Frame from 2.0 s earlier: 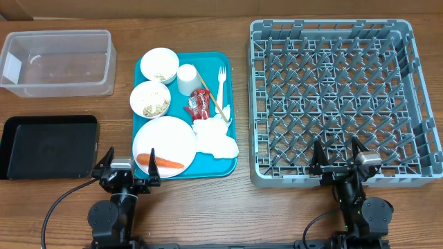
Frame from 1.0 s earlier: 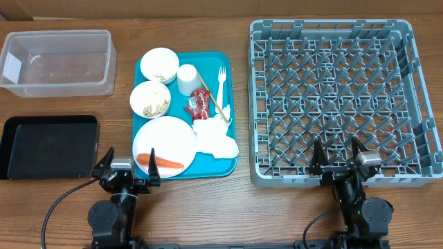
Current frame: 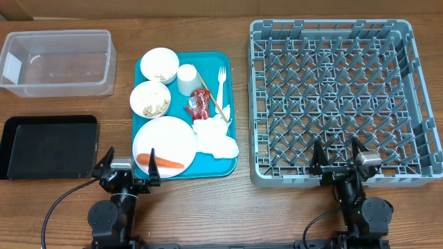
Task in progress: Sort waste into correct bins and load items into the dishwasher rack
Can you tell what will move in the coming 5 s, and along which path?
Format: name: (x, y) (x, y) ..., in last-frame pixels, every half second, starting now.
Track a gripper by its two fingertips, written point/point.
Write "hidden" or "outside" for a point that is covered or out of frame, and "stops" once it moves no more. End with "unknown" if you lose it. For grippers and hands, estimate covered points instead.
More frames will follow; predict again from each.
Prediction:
orange carrot: (159, 162) (159, 162) (159, 162) (159, 162) (159, 162) (159, 162) (159, 162) (159, 162) (161, 159) (161, 157) (142, 146)
robot's left gripper: (114, 148)/(152, 149) (124, 142)/(161, 147) (141, 143)/(175, 156) (138, 127)/(171, 135) (133, 140)/(166, 132) (128, 166)/(151, 136) (149, 173)/(164, 141) (155, 173)/(170, 145) (158, 171)/(170, 148) (161, 163)/(164, 157) (150, 144)/(153, 140)

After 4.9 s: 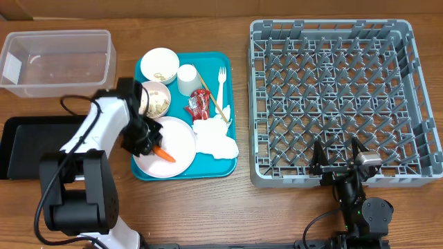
orange carrot: (155, 149) (89, 130) (40, 140) (45, 147) (50, 153) (53, 158) stops
robot's left gripper: (155, 153)/(158, 148) (87, 128)/(89, 122) (38, 144)/(39, 137) (43, 159)/(48, 141) (56, 127)/(72, 99) (133, 87)/(166, 77) (150, 102)/(178, 100) (157, 105)/(172, 105) (159, 106)/(170, 106) (155, 105)/(170, 105) (153, 99)/(173, 99)

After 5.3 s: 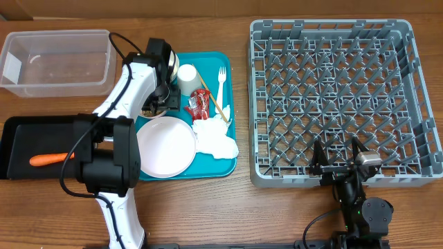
pale pink bowl: (150, 100) (148, 100) (143, 99) (115, 94) (83, 106) (60, 127) (48, 137) (43, 137) (51, 127) (65, 129) (64, 131)
peanut and rice scraps: (154, 106) (152, 107) (146, 106) (117, 100) (84, 111) (58, 132) (47, 142) (44, 145) (52, 140) (59, 141) (60, 143)
robot's left gripper: (156, 109)/(175, 108) (162, 109)/(168, 109) (161, 104)/(161, 104) (151, 85)/(151, 85) (71, 96)/(71, 96) (61, 112)/(61, 112) (42, 125)/(42, 125) (39, 126)/(39, 125) (42, 119)/(42, 118) (44, 123)/(43, 118) (55, 125)/(51, 111)

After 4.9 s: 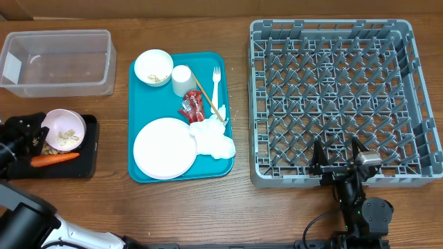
pale pink bowl: (64, 130) (67, 133) (69, 136) (71, 135) (71, 136) (71, 136) (71, 136) (71, 136) (71, 136) (68, 138) (69, 145)
robot's left gripper: (49, 128)/(45, 114) (84, 124)/(88, 108) (81, 125)/(83, 119) (74, 135)/(78, 126) (85, 133)/(97, 120) (78, 135)/(87, 125) (79, 132)/(89, 122) (78, 133)/(90, 122) (79, 134)/(91, 123) (84, 134)/(90, 128) (85, 132)/(86, 132)

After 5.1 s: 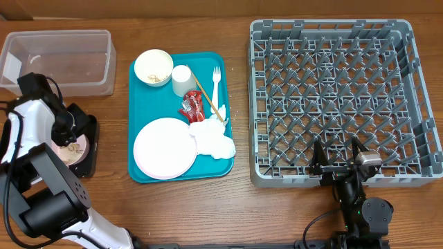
pale pink bowl: (69, 146) (77, 122) (49, 122) (43, 114) (41, 115) (44, 112) (71, 106) (111, 101) (142, 98) (144, 102) (146, 103)
peanut and rice scraps: (64, 150) (60, 140) (50, 145) (55, 146) (61, 145) stops
robot's left gripper: (84, 132)/(84, 131) (83, 106)/(83, 106) (35, 112)/(35, 111) (33, 109)/(33, 109) (24, 115)/(23, 115) (19, 113)/(19, 113) (93, 86)/(93, 86) (161, 86)/(161, 86) (160, 91)/(160, 91) (160, 93)/(162, 93) (150, 86)/(166, 81)

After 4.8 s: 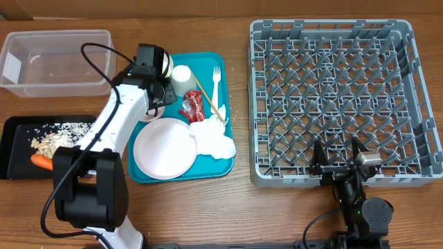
robot's left gripper: (157, 98)/(164, 96) (141, 58)/(170, 54) (141, 59)/(171, 58) (154, 66)/(154, 66) (162, 70)/(163, 70) (169, 72)/(169, 72) (178, 70)/(178, 70) (172, 64)/(179, 62) (158, 61)/(171, 58) (161, 71)/(173, 69) (163, 73)/(174, 72)

